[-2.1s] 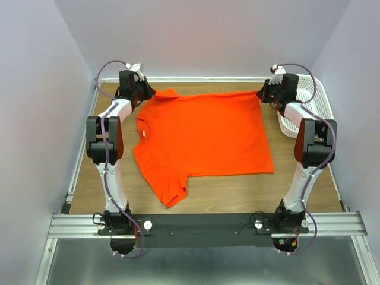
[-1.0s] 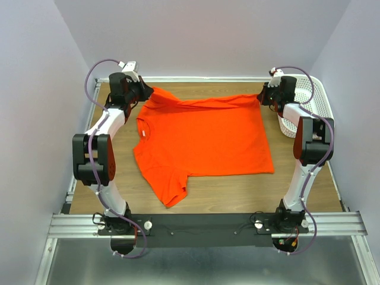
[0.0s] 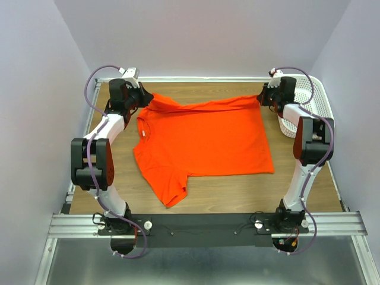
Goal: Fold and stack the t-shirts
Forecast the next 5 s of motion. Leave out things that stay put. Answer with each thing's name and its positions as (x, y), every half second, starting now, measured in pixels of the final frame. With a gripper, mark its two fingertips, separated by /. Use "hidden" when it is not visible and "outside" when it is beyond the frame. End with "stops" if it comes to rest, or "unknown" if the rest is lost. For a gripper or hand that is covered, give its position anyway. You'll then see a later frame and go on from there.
robot's left gripper: (152, 95)/(152, 95) (152, 98)/(152, 98) (152, 101)/(152, 101) (154, 105)/(154, 105) (154, 111)/(154, 111) (152, 119)/(158, 119) (141, 105)/(157, 106) (162, 115)/(175, 118) (168, 120)/(172, 121) (172, 121)/(172, 121) (180, 140)/(188, 143)
robot's right gripper: (257, 98)/(257, 98) (257, 107)/(265, 106) (254, 112)/(263, 109) (249, 118)/(257, 115) (248, 119)/(256, 116) (248, 120)/(256, 116) (247, 119)/(255, 116) (245, 123)/(252, 120) stops

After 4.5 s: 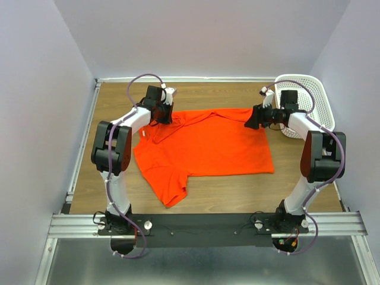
robot's left gripper: (172, 121)/(172, 121) (180, 140)/(188, 143) (148, 119)/(164, 119) (142, 126)/(153, 119) (146, 115)/(153, 109) (148, 116)/(154, 110) (148, 116)/(154, 111) (150, 113)/(153, 110) stops
robot's right gripper: (244, 125)/(251, 122) (244, 125)/(251, 122) (244, 119)/(251, 115) (228, 121)/(234, 116) (241, 119)/(248, 117) (248, 118)/(254, 116) (251, 123)/(256, 120) (252, 121)/(256, 119) (255, 121)/(256, 120) stops

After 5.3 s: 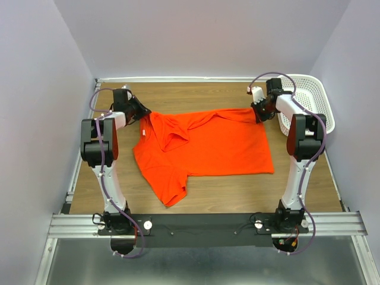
robot's left gripper: (150, 111)/(150, 111) (147, 108)/(147, 108) (146, 107)/(146, 107) (146, 103)/(146, 103) (140, 105)/(144, 102) (139, 105)/(145, 101) (131, 105)/(143, 102) (106, 106)/(126, 104) stops
robot's right gripper: (257, 122)/(257, 122) (263, 118)/(263, 118) (264, 121)/(264, 121) (265, 123)/(265, 123) (263, 124)/(266, 122) (254, 122)/(261, 116) (187, 138)/(186, 128) (170, 126)/(171, 118) (169, 129)/(169, 125) (175, 133)/(175, 133) (176, 134)/(176, 134)

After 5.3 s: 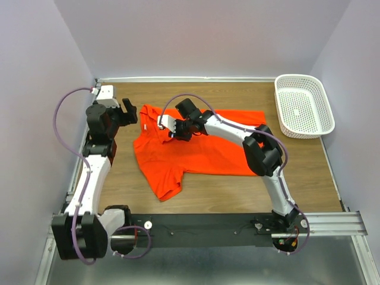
robot's left gripper: (118, 108)/(136, 107) (160, 127)/(174, 131) (163, 139)/(173, 146) (164, 140)/(167, 142) (163, 141)/(163, 141) (160, 143)/(160, 143) (158, 143)/(158, 143) (150, 137)/(160, 141) (130, 109)/(139, 106) (140, 112)/(146, 110) (147, 112)/(151, 110)
robot's right gripper: (177, 139)/(178, 134) (205, 125)/(207, 119) (211, 130)/(213, 125) (211, 131)/(213, 126) (211, 131)/(213, 126) (211, 132)/(213, 126) (211, 132)/(213, 127) (213, 130)/(215, 125) (227, 121)/(233, 117) (232, 119)/(239, 115) (233, 119)/(240, 116)

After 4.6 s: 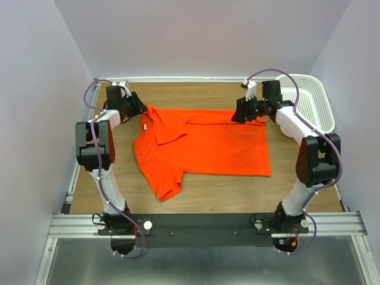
robot's left gripper: (141, 111)/(147, 108) (148, 111)/(152, 110) (150, 111)/(150, 111) (144, 114)/(144, 114) (145, 113)/(145, 113) (145, 112)/(145, 112) (145, 112)/(145, 112) (145, 112)/(145, 112) (141, 112)/(141, 112) (139, 114)/(141, 113) (136, 105)/(139, 103)
robot's right gripper: (232, 119)/(238, 116) (233, 120)/(240, 116) (234, 119)/(240, 116) (234, 119)/(240, 116) (243, 117)/(251, 116) (255, 111)/(263, 111) (256, 111)/(262, 111) (259, 112)/(259, 112) stops

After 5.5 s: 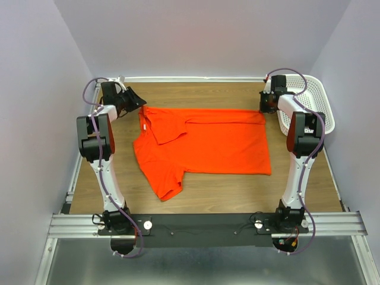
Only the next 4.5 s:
robot's left gripper: (142, 104)/(145, 102) (142, 106)/(145, 104) (143, 107)/(145, 106) (142, 106)/(142, 106) (138, 108)/(138, 108) (125, 103)/(130, 100) (105, 97)/(118, 91) (110, 117)/(124, 116) (98, 122)/(115, 119) (94, 124)/(110, 120)
robot's right gripper: (260, 112)/(260, 112) (260, 112)/(260, 112) (260, 112)/(260, 112) (260, 112)/(260, 112) (260, 112)/(260, 112) (254, 112)/(264, 111) (240, 101)/(254, 95) (194, 183)/(186, 168) (165, 200)/(160, 187) (160, 197)/(160, 195)

